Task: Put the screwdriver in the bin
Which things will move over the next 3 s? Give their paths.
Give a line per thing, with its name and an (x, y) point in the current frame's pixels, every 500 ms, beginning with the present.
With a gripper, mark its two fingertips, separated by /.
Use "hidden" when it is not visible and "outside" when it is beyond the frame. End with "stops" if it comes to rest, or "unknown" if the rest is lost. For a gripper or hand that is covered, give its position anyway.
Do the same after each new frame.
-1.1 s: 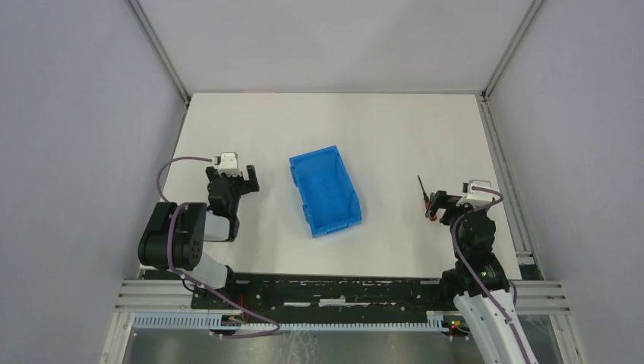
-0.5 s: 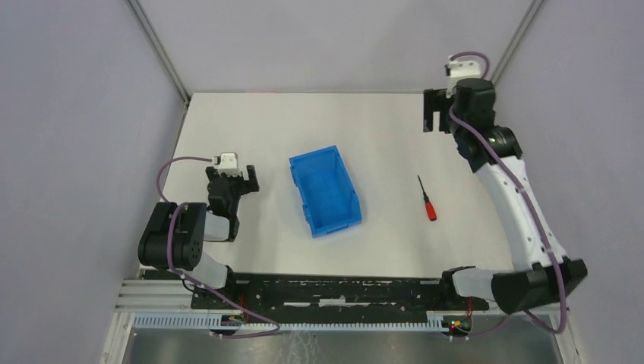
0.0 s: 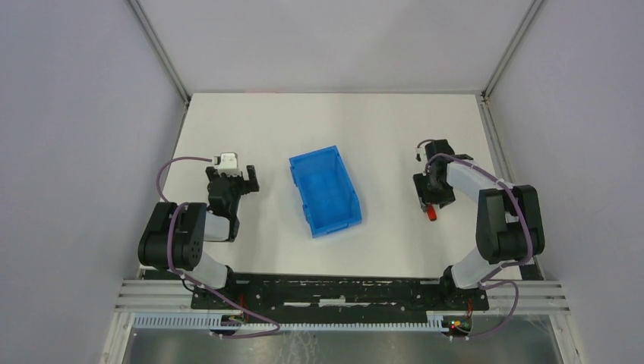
red-handled screwdriver: (427, 198) (406, 185) (359, 162) (321, 190) (326, 201) stops
right gripper: (424, 209)/(443, 205) (407, 197)/(415, 195) (363, 177)/(371, 174) (326, 202)/(334, 198) (331, 213)/(338, 209) (351, 198)/(367, 194) (377, 185)/(393, 184)

